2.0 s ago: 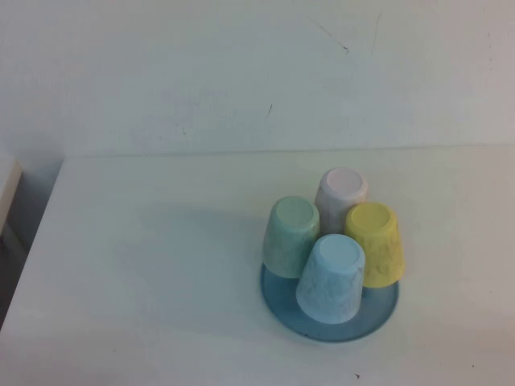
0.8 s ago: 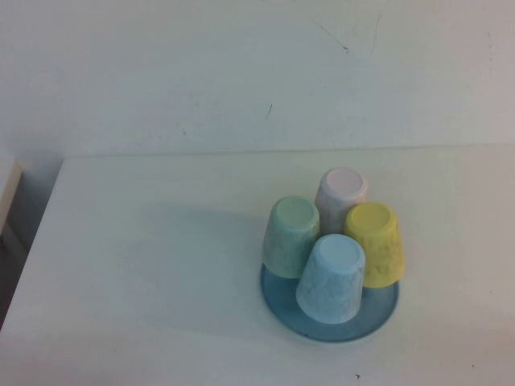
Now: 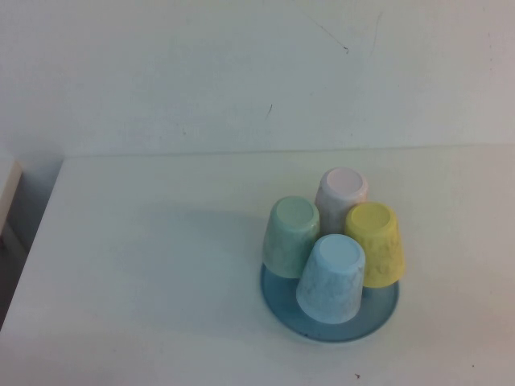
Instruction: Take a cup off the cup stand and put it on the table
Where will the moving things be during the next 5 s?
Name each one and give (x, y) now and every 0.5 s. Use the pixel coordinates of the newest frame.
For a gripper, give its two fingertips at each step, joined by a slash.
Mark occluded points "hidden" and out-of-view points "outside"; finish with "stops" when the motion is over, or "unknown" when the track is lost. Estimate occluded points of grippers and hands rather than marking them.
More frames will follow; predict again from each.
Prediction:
robot's right gripper: outside outside outside outside (433, 300)/(434, 298) (423, 272)/(439, 232) (408, 262)/(421, 224) (371, 226)/(387, 192) (364, 240)/(379, 207) (360, 247)/(374, 215) (363, 234)/(378, 201)

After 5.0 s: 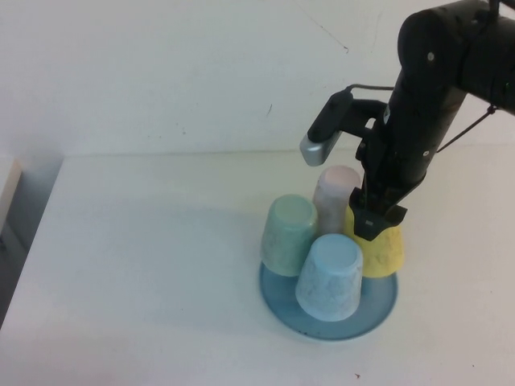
yellow cup: (373, 236) (381, 184) (390, 199) (402, 242) (396, 223) (395, 214) stops
robot's left gripper: outside outside outside outside outside outside outside outside outside (37, 308)/(37, 308) (201, 280)/(218, 292)
robot's right gripper: (363, 234)/(378, 201) (378, 182)/(398, 145) (403, 151)/(428, 109) (426, 239)/(445, 238) (433, 203)/(430, 227) (431, 194)/(426, 226) stops

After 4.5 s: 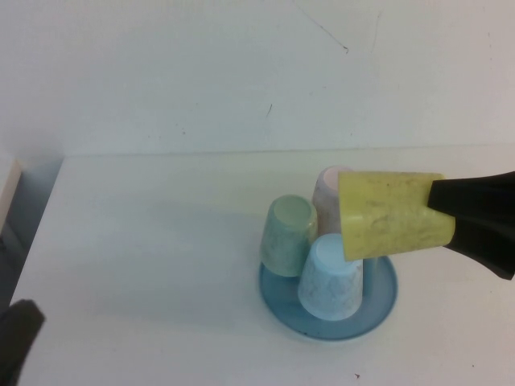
yellow cup: (394, 215) (394, 215) (394, 215) (394, 215) (394, 215) (394, 215) (394, 215) (394, 215) (395, 203) (389, 190) (384, 188)
robot's left gripper: (37, 308)/(37, 308) (201, 280)/(218, 292) (281, 237)/(319, 260) outside (237, 212)/(239, 213) (288, 256)/(304, 294) (313, 266)/(332, 313) (337, 219)/(358, 249) (374, 190)/(393, 217) (414, 212)/(419, 219) (412, 214)/(413, 216)
robot's right gripper: (431, 196)/(427, 223) (431, 196)/(427, 223) (431, 197)/(427, 222) (431, 198)/(427, 221) (431, 198)/(427, 221) (431, 197)/(427, 222) (431, 197)/(427, 222) (431, 197)/(427, 222) (432, 194)/(427, 219) (435, 187)/(428, 212) (432, 197)/(429, 207)

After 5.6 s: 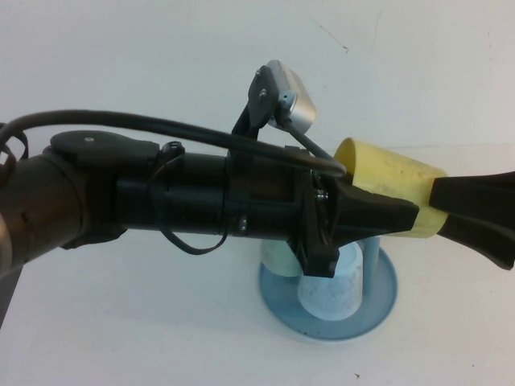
yellow cup: (389, 189) (308, 225) (226, 260) (164, 287) (178, 281) (183, 288) stops
robot's left gripper: (418, 216)/(419, 218) (276, 234)/(277, 236) (160, 298)/(162, 299) (193, 304)/(194, 305) (204, 302)/(205, 303) (199, 296)/(221, 316) (177, 238)/(201, 257) (108, 247)/(109, 247) (60, 382)/(60, 383) outside outside
robot's right gripper: (432, 192)/(428, 215) (430, 202)/(427, 223) (424, 292)/(431, 294) (428, 295)/(428, 295) (428, 295)/(428, 295) (428, 295)/(428, 295) (426, 282)/(427, 282) (489, 259)/(490, 256) outside outside outside

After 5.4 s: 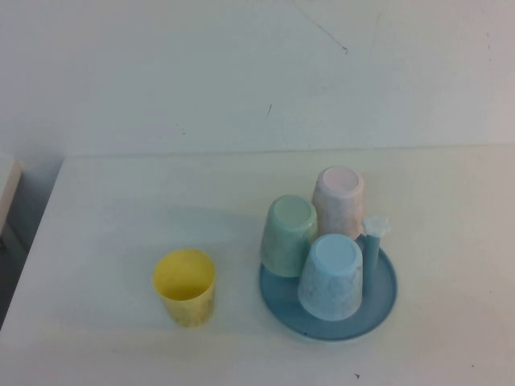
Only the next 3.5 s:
robot's left gripper: outside outside outside outside outside (48, 379)/(49, 379) outside outside

